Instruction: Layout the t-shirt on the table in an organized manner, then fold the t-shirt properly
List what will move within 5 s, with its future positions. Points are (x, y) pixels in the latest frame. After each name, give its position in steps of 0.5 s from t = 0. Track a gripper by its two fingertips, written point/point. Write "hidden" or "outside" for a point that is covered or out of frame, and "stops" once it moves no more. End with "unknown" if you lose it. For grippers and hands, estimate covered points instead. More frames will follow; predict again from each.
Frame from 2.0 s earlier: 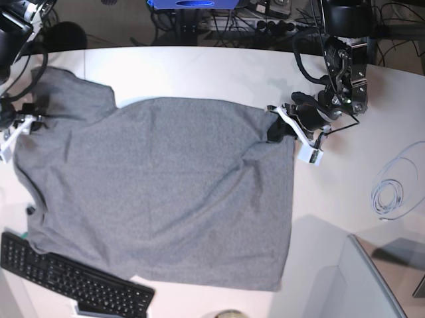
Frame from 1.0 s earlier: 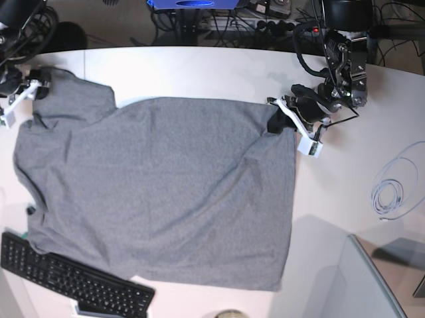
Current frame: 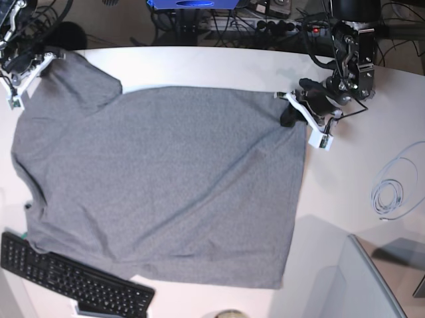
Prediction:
grey t-shirt: (157, 178) (161, 176) (161, 176) (161, 176) (161, 167) (169, 148) (166, 147) (164, 150) (164, 160) (165, 170) (166, 172)
robot's left gripper: (284, 124)/(283, 124) (345, 129)/(311, 128) (329, 95)/(297, 94) (297, 94)/(289, 93) (299, 85)/(298, 85) (323, 71)/(322, 70) (321, 70)/(320, 70) (308, 72)/(307, 72) (323, 97)/(322, 97) (319, 106)/(318, 106) (321, 119)/(320, 119)
robot's right gripper: (44, 76)/(44, 76) (45, 72)/(44, 72) (45, 72)/(44, 72) (45, 72)/(44, 72) (42, 63)/(41, 63) (43, 51)/(42, 51) (29, 42)/(28, 42) (44, 60)/(43, 60) (23, 93)/(22, 93) (27, 110)/(27, 110) (39, 132)/(38, 132)

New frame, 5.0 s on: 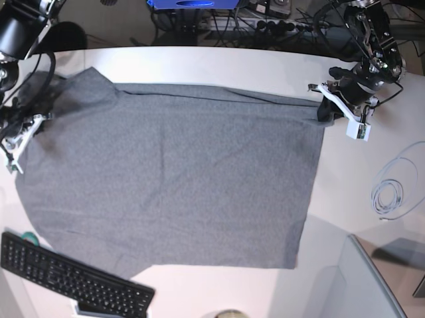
robot's left gripper: (321, 119)/(320, 119) (317, 126)/(316, 126) (317, 129)/(316, 129) (318, 135)/(317, 135) (315, 142)/(314, 142) (315, 142)/(314, 142) (312, 150)/(312, 150) (317, 150)/(306, 150) (364, 140)/(328, 141) (343, 117)/(312, 122) (324, 127)/(313, 130)
robot's right gripper: (39, 132)/(38, 132) (54, 151)/(53, 151) (54, 162)/(53, 162) (65, 173)/(64, 173) (78, 171)/(77, 171) (77, 171)/(77, 171) (77, 171)/(77, 171) (79, 171)/(58, 174) (19, 134)/outside (11, 119)/outside (18, 110)/outside

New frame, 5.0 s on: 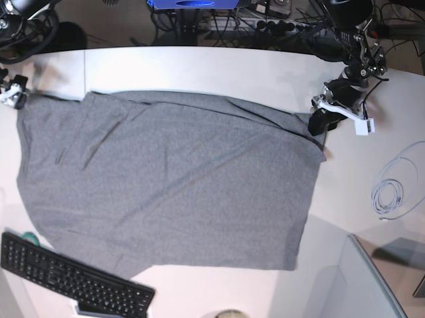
grey t-shirt: (167, 180) (167, 180) (173, 176) (174, 176) (176, 175) (180, 174) stops
robot's left gripper: (324, 127)/(313, 130) (320, 124)/(319, 124) (325, 121)/(324, 121) (325, 119)/(324, 120) (330, 119)/(329, 119) (339, 119)/(338, 120) (331, 116)/(330, 117) stops
robot's right gripper: (18, 110)/outside (9, 117)/outside (28, 137)/(13, 129) (25, 143)/(25, 143) (43, 133)/(43, 133) (39, 136)/(38, 136) (21, 144)/(7, 141) (48, 87)/(30, 74) (41, 110)/(20, 102) (44, 106)/(34, 103) (40, 105)/(38, 104)

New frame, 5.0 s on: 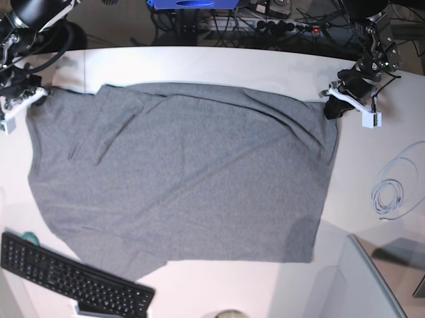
robot's right gripper: (40, 105)/(38, 104) (46, 114)/(32, 111) (52, 113)/(38, 110) (47, 106)/(45, 106) (29, 116)/(28, 116) (29, 120)/(28, 120) (29, 129)/(9, 121) (42, 100)/(22, 87) (46, 104)/(31, 88) (39, 107)/(30, 94) (42, 101)/(41, 100)

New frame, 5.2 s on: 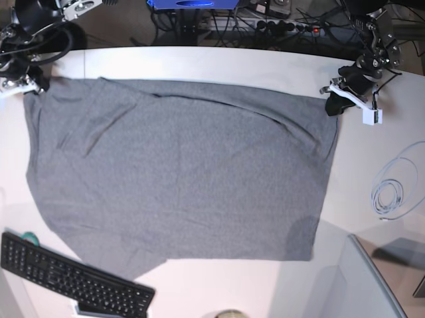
grey t-shirt: (177, 170) (171, 168) (168, 173) (169, 164) (170, 155) (175, 150) stops
robot's left gripper: (331, 113)/(330, 113) (335, 165)/(334, 165) (337, 128)/(336, 128) (326, 93)/(325, 93) (325, 87)/(323, 87) (332, 84)/(331, 84) (344, 79)/(328, 81) (372, 79)/(352, 83) (327, 128)/(327, 128) (314, 126)/(314, 126) (326, 125)/(326, 125)
robot's right gripper: (39, 93)/(38, 92) (3, 146)/(2, 145) (12, 116)/(11, 115) (26, 82)/(25, 81) (26, 77)/(25, 76) (26, 76)/(26, 75) (30, 80)/(21, 70) (12, 93)/outside (32, 149)/(32, 149) (28, 137)/(27, 137) (16, 151)/(15, 151)

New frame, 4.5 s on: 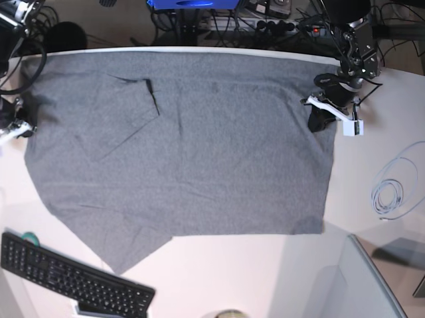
robot's left gripper: (314, 127)/(314, 127) (322, 125)/(322, 125) (313, 142)/(313, 142) (317, 146)/(317, 146) (330, 163)/(330, 163) (337, 149)/(337, 149) stops
robot's right gripper: (29, 138)/(28, 137) (16, 150)/(15, 149) (44, 166)/(43, 166) (45, 192)/(44, 192) (40, 199)/(21, 191) (35, 188)/(16, 177) (28, 184)/(28, 184) (36, 188)/(36, 188) (57, 156)/(56, 156) (62, 207)/(46, 204) (76, 211)/(61, 207)

